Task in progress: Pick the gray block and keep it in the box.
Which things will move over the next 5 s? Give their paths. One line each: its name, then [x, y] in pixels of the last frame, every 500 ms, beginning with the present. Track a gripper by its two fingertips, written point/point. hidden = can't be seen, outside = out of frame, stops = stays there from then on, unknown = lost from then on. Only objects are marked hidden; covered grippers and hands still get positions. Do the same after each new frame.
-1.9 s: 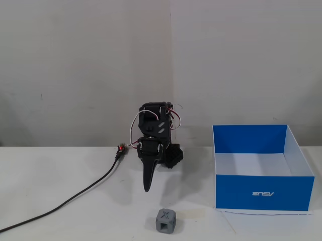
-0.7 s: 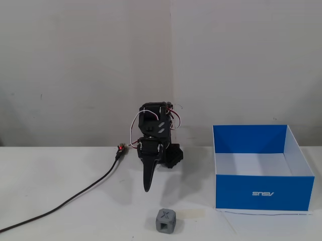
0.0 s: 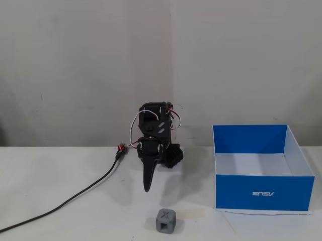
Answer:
gripper: [149, 192]/[149, 192] [149, 192]/[149, 192] [147, 188]/[147, 188] [150, 171]/[150, 171] [156, 176]/[156, 176] [162, 183]/[162, 183] [166, 193]/[158, 199] [170, 204]/[161, 215] [172, 213]/[163, 227] [172, 218]/[165, 228] [170, 220]/[166, 227]

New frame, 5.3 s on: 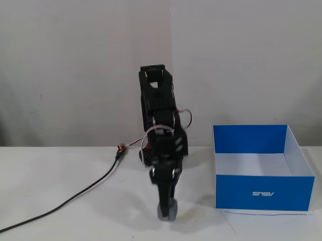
gray block: [168, 210] [202, 176] [236, 142] [247, 153] [257, 164] [259, 167] stops
gripper: [172, 210]/[168, 216] [207, 169]/[210, 170] [236, 144]/[244, 141] [245, 136]/[262, 130] [223, 154]/[225, 154] [172, 173]/[172, 173] [149, 179]/[149, 179] [143, 189]/[143, 189] [137, 191]/[137, 191] stops

